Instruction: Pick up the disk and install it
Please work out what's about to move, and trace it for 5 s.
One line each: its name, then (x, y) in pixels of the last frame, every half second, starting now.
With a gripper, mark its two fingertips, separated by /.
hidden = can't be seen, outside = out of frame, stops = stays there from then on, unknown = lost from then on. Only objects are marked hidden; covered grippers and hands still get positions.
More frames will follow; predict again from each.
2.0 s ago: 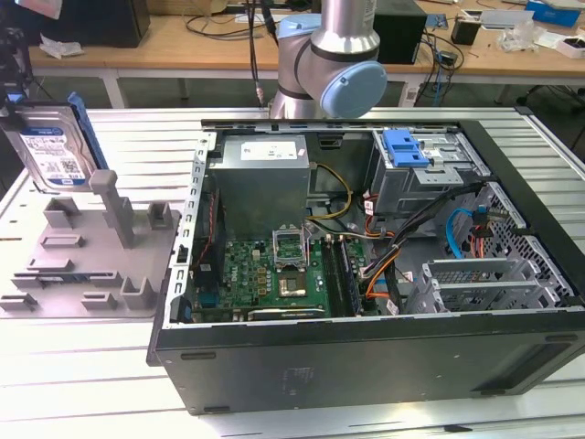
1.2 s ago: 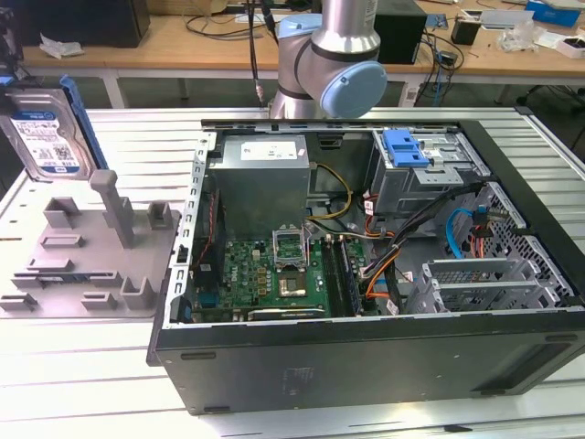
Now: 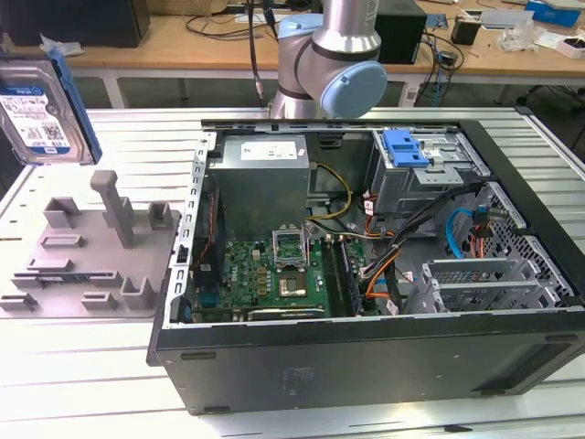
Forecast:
hard disk in blue caddy: (38, 112) (32, 101) (27, 91) (21, 80) (21, 80) (21, 80) (27, 81) (35, 82) (43, 82) stops
gripper: outside outside outside outside outside outside outside outside (4, 44)/outside stops

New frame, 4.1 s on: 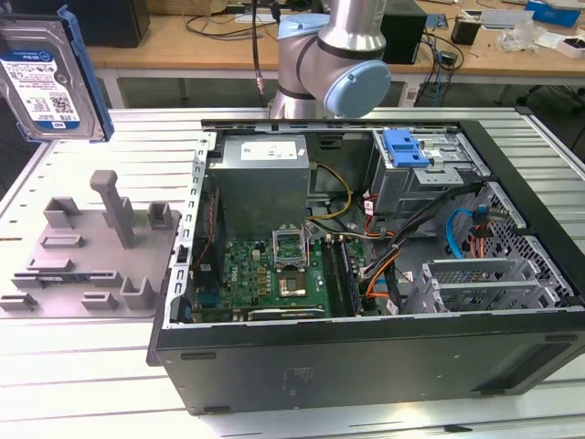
hard disk in blue caddy: (45, 82) (45, 84) (46, 86) (46, 88) (48, 90) (50, 93) (53, 96) (62, 102) (85, 109) (109, 114) (134, 119)
gripper: (4, 45)/outside (3, 45)/outside (1, 45)/outside outside (0, 47)/outside (2, 49)/outside (6, 51)/outside (15, 55)/outside (38, 61)/(22, 75) (65, 67)/(51, 81) (92, 71)/(80, 86)

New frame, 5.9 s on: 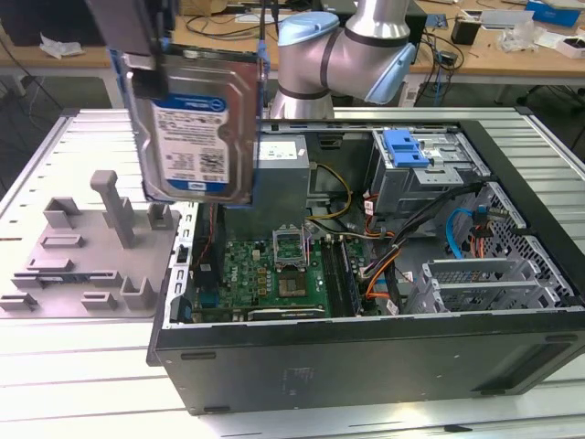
hard disk in blue caddy: (195, 129) (225, 134) (253, 139) (281, 144) (316, 150) (342, 154) (369, 158) (375, 159) (376, 159) (378, 160) (382, 160)
gripper: (151, 82)/(142, 98) (187, 88)/(180, 105) (218, 93)/(214, 110) (250, 98)/(247, 116) (283, 103)/(283, 122) (313, 107)/(315, 126) (341, 110)/(345, 129) (343, 110)/(347, 129) (343, 110)/(347, 129) stops

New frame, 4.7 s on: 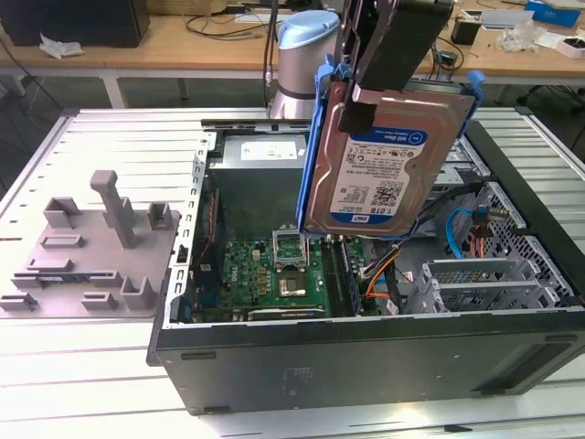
hard disk in blue caddy: (378, 160) (384, 160) (389, 160) (394, 161) (399, 161) stops
gripper: (345, 111)/(349, 130) (348, 112)/(353, 131) (353, 112)/(359, 131) (357, 112)/(363, 131) (362, 112)/(369, 131) stops

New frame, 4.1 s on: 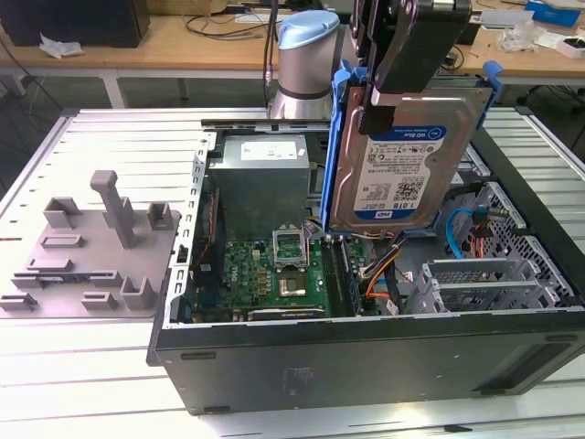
hard disk in blue caddy: (399, 159) (401, 159) (402, 159) (403, 159) (410, 160) (418, 162) (426, 164) (434, 165) (446, 167) (460, 170) (474, 172)
gripper: (362, 112)/(369, 131) (362, 111)/(368, 131) (361, 111)/(368, 131) (364, 112)/(371, 132) (371, 114)/(379, 134) (380, 115)/(388, 135) (389, 117)/(398, 137) (399, 118)/(409, 139) (413, 121)/(423, 142) (444, 125)/(457, 147) (454, 126)/(468, 147)

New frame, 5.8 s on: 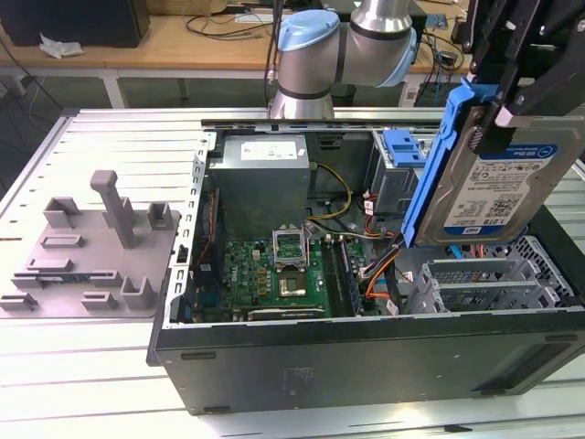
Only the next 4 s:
hard disk in blue caddy: (496, 176) (507, 177) (517, 177) (527, 178) (539, 178) (546, 178) stops
gripper: (468, 127)/(483, 149) (477, 128)/(492, 149) (486, 128)/(502, 150) (502, 128)/(519, 150) (514, 128)/(532, 150) (522, 128)/(541, 150) stops

